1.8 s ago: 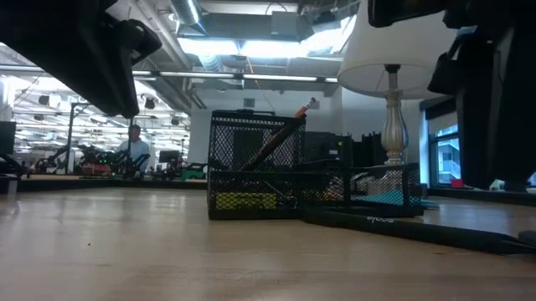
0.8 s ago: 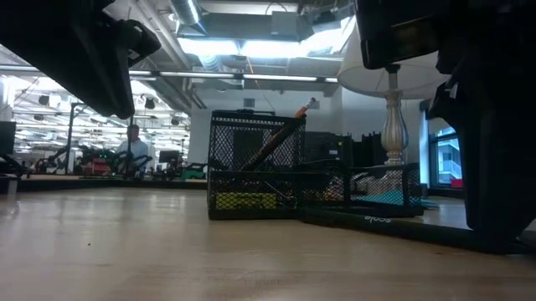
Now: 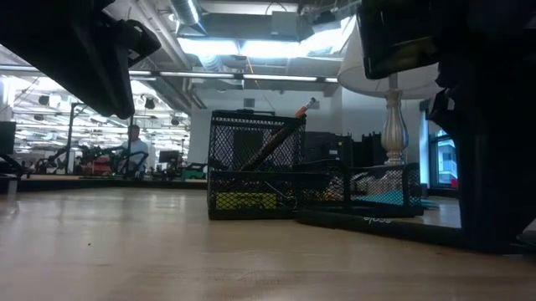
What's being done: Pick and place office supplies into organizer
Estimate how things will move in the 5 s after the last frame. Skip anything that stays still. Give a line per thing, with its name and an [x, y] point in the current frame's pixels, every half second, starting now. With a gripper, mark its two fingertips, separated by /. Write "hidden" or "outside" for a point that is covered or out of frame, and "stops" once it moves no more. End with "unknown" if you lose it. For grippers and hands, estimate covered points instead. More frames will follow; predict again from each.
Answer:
black pen with white logo: [411, 232] [410, 232] [384, 232] [378, 232] [355, 227] [327, 220] [320, 219] [316, 217] stops
robot's left gripper: [129, 117]/[116, 115] [131, 114]/[118, 112] [158, 105]/[144, 101] [159, 207]/[141, 213] [173, 206]/[159, 213] [167, 210]/[147, 218] [204, 202]/[186, 212] [225, 215]/[202, 222] [225, 225]/[210, 231] [238, 217]/[227, 221] [233, 219]/[228, 220]
robot's right gripper: [490, 245]/[475, 236] outside/[523, 287] [527, 294]/[518, 288] [496, 288]/[489, 282] [456, 277]/[451, 273] [420, 271]/[416, 266] [419, 271]/[414, 266] stops

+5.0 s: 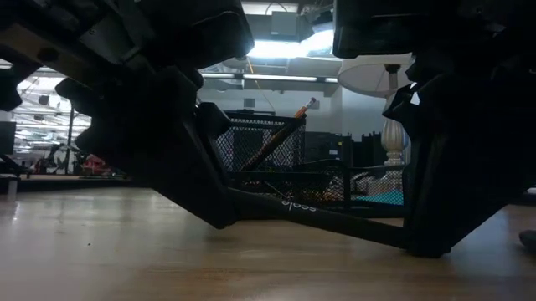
black pen with white logo: [313, 217] [301, 122] [290, 28] [262, 29] [253, 74] [245, 119] [251, 136] [248, 150] [250, 156] stops
robot's left gripper: [233, 219]/[228, 220] [228, 221]/[222, 222] [216, 58]/[210, 49] [204, 55]/[202, 51] [206, 65]/[204, 62] [211, 99]/[208, 99] [223, 109]/[220, 110] [223, 107]/[216, 108] [220, 87]/[211, 88] [203, 47]/[198, 41] [193, 7]/outside
robot's right gripper: [417, 272]/[411, 265] [438, 255]/[415, 236] [505, 119]/[458, 122] [498, 133]/[467, 125] [484, 130]/[457, 123] [482, 128]/[456, 122] [462, 122]/[441, 115] [454, 126]/[434, 117] [496, 138]/[466, 128] outside outside

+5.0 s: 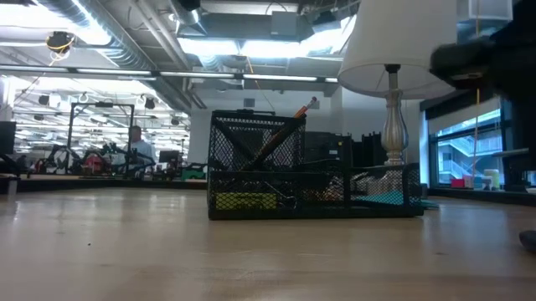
black pen: [529, 240] [529, 240] [529, 240] [529, 240] [463, 242] [392, 242] [384, 240] [382, 239] [384, 238] [390, 235] [392, 232]
robot's left gripper: [193, 7]/outside [188, 3]/outside [189, 4]/outside [191, 4]/outside [191, 4]/outside [200, 21]/[197, 10] [246, 182]/[244, 186] [273, 207]/[277, 211] [261, 247]/[263, 255] [262, 242]/[263, 250] [256, 228]/[255, 243]
robot's right gripper: outside outside/[489, 199] outside/[502, 242] outside/[489, 238] outside/[488, 243] [510, 249]/[498, 245] [514, 249]/[498, 246] [513, 250]/[498, 246] [525, 253]/[502, 247] [534, 255]/[495, 246] [534, 255]/[494, 246]

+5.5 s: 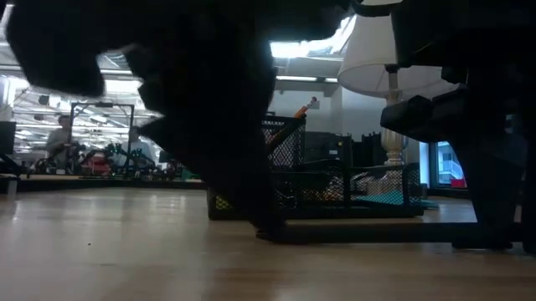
black pen: [392, 232] [392, 232] [405, 235] [416, 234] [424, 236] [429, 242] [408, 168] [322, 53] [299, 65] [291, 67] [278, 73]
robot's left gripper: [273, 212]/[275, 224] [270, 240]/[270, 248] [267, 247]/[267, 247] [279, 268]/[279, 268] [284, 268]/[284, 268] [264, 248]/[264, 248] [153, 159]/[153, 159] [123, 131]/[123, 131] [127, 88]/[127, 88] [140, 9]/[140, 9] [116, 8]/[116, 8]
robot's right gripper: outside/[496, 246] [534, 255]/[494, 245] outside/[521, 250] outside/[518, 248] outside/[524, 266] outside/[532, 269] [482, 175]/[470, 172] [359, 62]/[354, 58] [327, 65]/[323, 61] [324, 65]/[320, 60] [304, 68]/[299, 64]

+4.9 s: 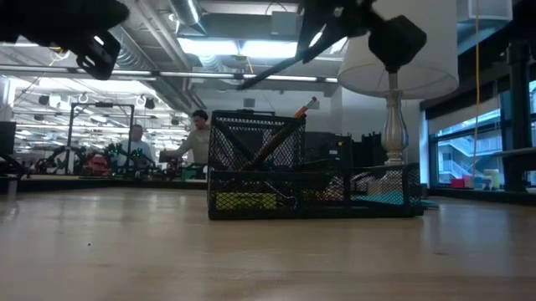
black pen: [280, 67] [271, 100] [263, 135] [261, 141] [264, 143] stops
robot's left gripper: [126, 13]/[126, 13] [119, 32]/[118, 31] [117, 47]/[117, 47] [116, 50]/[116, 50] [116, 50]/[116, 50] [116, 51]/[116, 50] [115, 53]/[115, 52] [116, 57]/[116, 57] stops
robot's right gripper: [305, 61]/[301, 56] [301, 84]/[296, 80] [296, 108]/[291, 104] [297, 113]/[287, 105] [297, 104]/[284, 92] [406, 41]/[386, 38] [534, 42]/[503, 44] outside/[526, 169] outside/[532, 186] outside/[531, 190] outside/[530, 190]

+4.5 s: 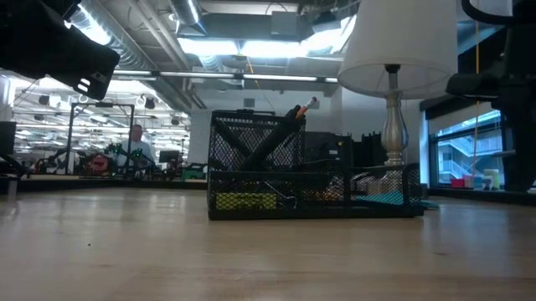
orange pencil: hidden hidden hidden hidden hidden hidden [530, 204] [506, 141] [446, 34] hidden hidden
robot's left gripper: [117, 60]/[117, 59] [117, 59]/[117, 59] [117, 59]/[117, 59] [117, 60]/[117, 59] [117, 60]/[117, 60] [117, 60]/[117, 60] [117, 60]/[117, 60] [117, 60]/[117, 60] [117, 58]/[117, 58] outside [212, 1]/outside
robot's right gripper: outside/[531, 190] outside/[530, 190] outside/[525, 197] outside/[528, 209] outside outside [517, 207]/[516, 207] [474, 129]/[474, 129] outside outside outside

